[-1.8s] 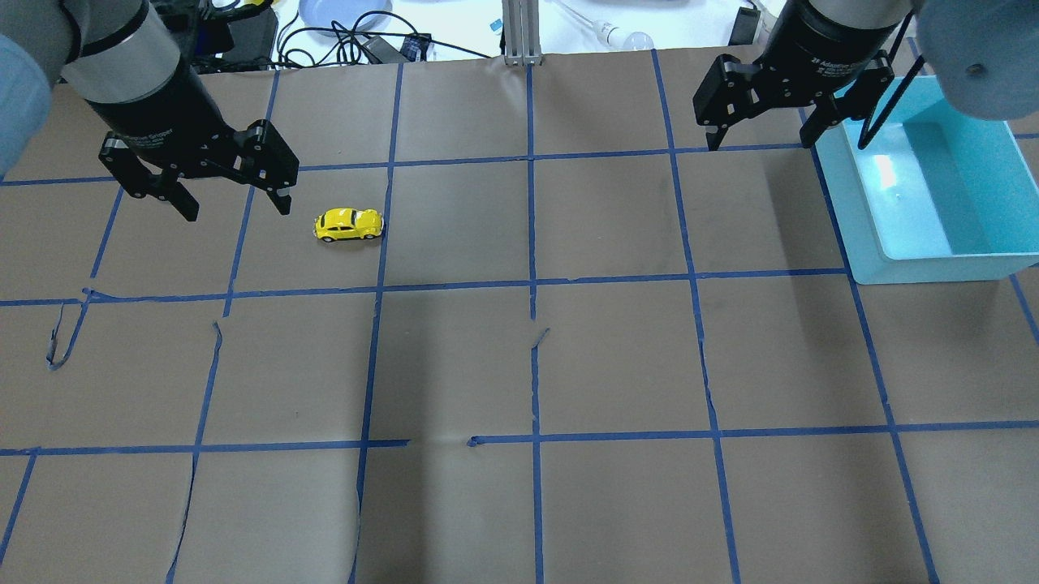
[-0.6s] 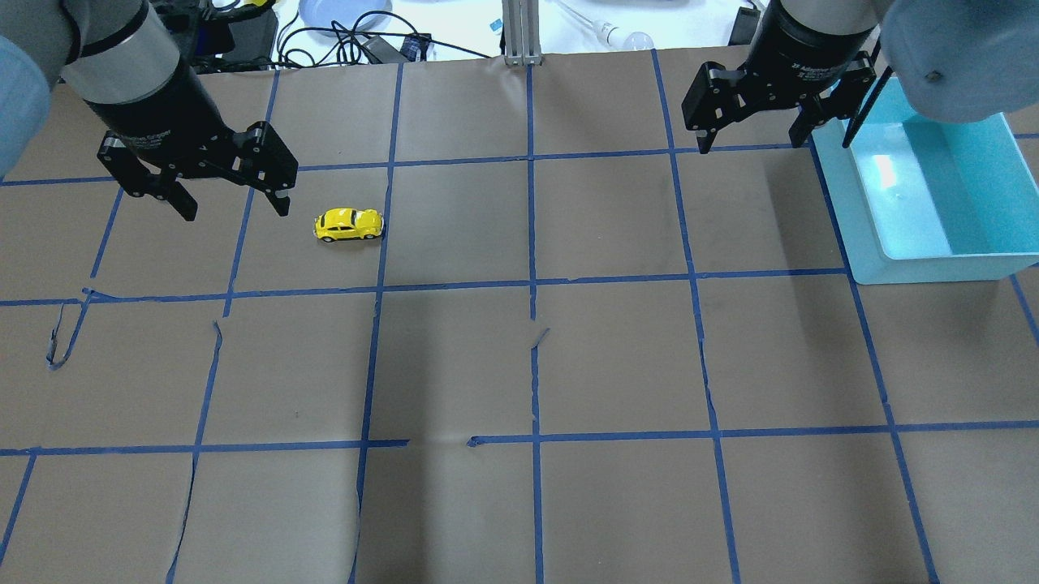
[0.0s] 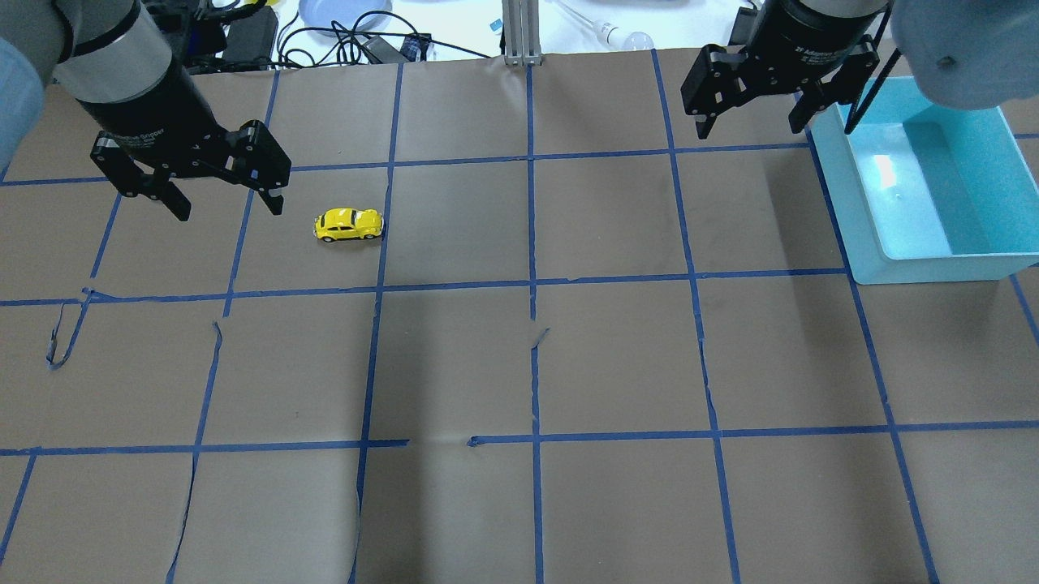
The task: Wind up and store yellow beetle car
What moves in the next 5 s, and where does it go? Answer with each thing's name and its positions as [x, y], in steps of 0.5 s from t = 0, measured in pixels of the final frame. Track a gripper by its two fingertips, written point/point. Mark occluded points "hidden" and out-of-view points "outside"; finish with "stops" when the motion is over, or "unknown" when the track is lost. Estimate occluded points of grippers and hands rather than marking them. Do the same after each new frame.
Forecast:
robot's left gripper: [192, 215]/[276, 208] [190, 215]/[274, 208] [190, 215]/[274, 208] [190, 216]/[275, 209] [193, 208]/[275, 200] [211, 200]/[279, 166] [257, 228]/[294, 178] [308, 233]/[327, 183] [325, 244]/[340, 197] [331, 251]/[345, 206] [335, 238]/[344, 207]

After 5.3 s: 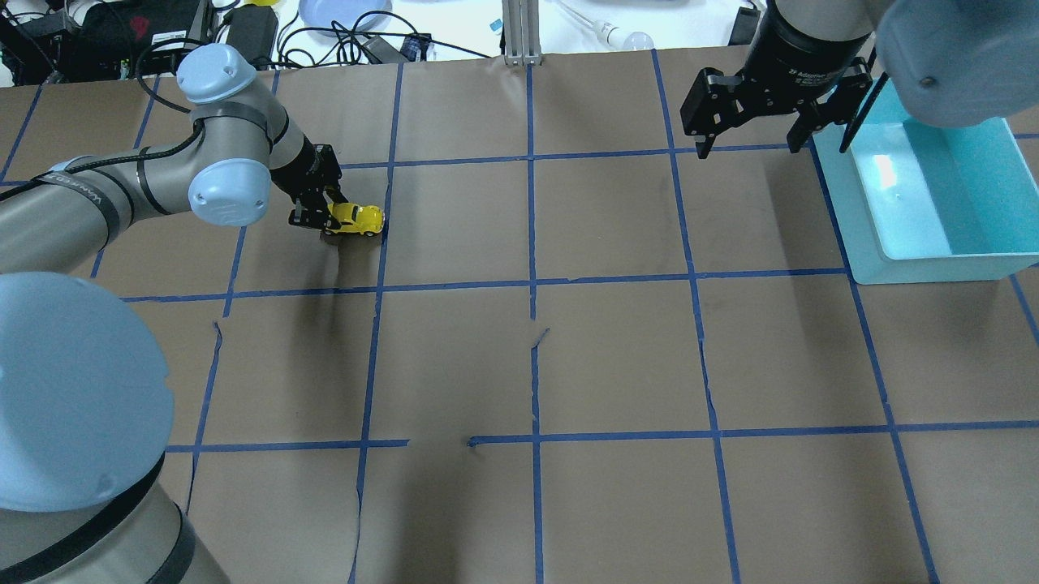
yellow beetle toy car: [352, 221] [385, 216] [404, 215] [394, 221] [383, 228] [349, 229] [312, 229] [283, 231] [300, 232] [441, 232] [598, 234]
robot's left gripper: [337, 227]/[343, 207] [364, 219]/[368, 198] [397, 226]/[399, 205] [392, 233]/[395, 213] [372, 236]/[377, 216] [338, 238]/[344, 218] [299, 237]/[306, 217] [268, 240]/[275, 219] [250, 242]/[258, 219] [240, 237]/[255, 190] [215, 211]/[246, 164]

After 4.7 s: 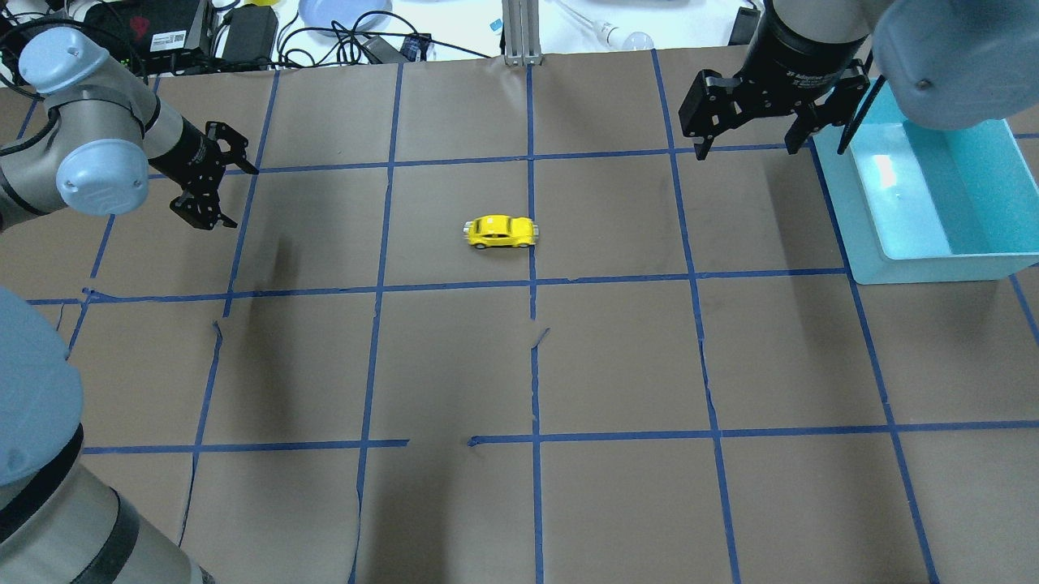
yellow beetle toy car: [500, 232] [670, 235] [782, 237] [782, 237] [782, 237] [782, 237] [782, 237] [782, 237] [782, 237] [783, 231] [794, 211]
robot's left gripper: [236, 227]/[254, 179] [199, 188]/[243, 144] [179, 131]/[246, 95] [169, 115]/[243, 84] [184, 141]/[261, 120] [186, 175]/[267, 167] [198, 184]/[279, 179] [214, 185]/[296, 182] stops
robot's right gripper: [702, 152]/[785, 147] [702, 152]/[785, 147] [702, 153]/[784, 147] [733, 170]/[797, 141] [789, 201]/[806, 155] [798, 218]/[792, 168] [793, 244]/[779, 194] [797, 244]/[780, 195] [791, 245]/[776, 197] [787, 241]/[777, 211] [798, 219]/[791, 198]

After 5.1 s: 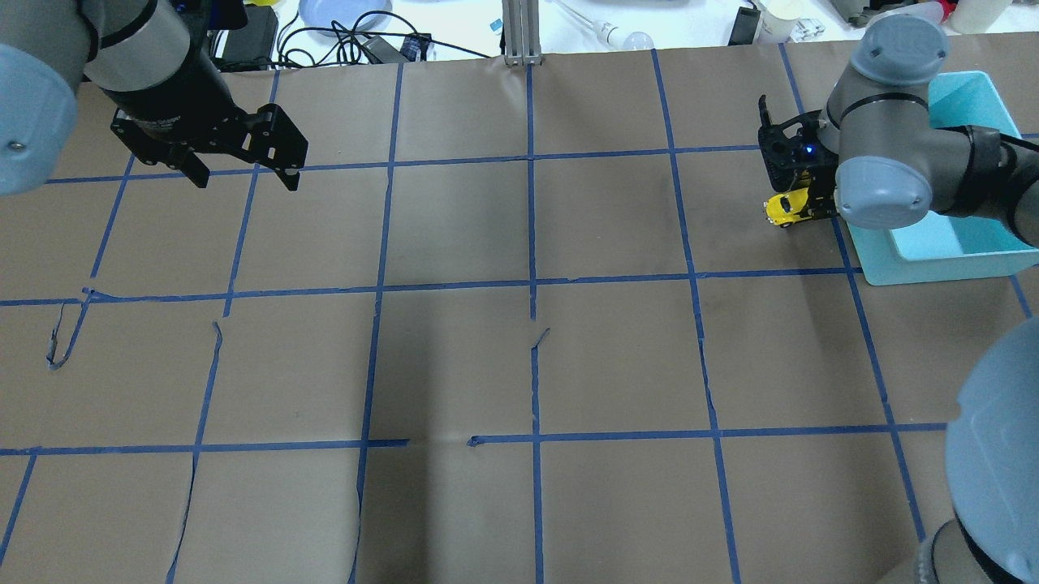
yellow beetle toy car: [799, 204] [840, 147] [882, 149] [925, 158] [948, 166] [917, 177] [909, 182] stops
robot's right gripper: [804, 213]/[798, 190] [866, 139]/[849, 118] [954, 117]/[924, 105] [981, 139]/[949, 137] [966, 161]/[937, 160] [939, 169]/[913, 169] [930, 174]/[904, 175] [953, 169]/[900, 164] [966, 136]/[901, 115] [882, 126]/[834, 76] [794, 119]/[791, 52]

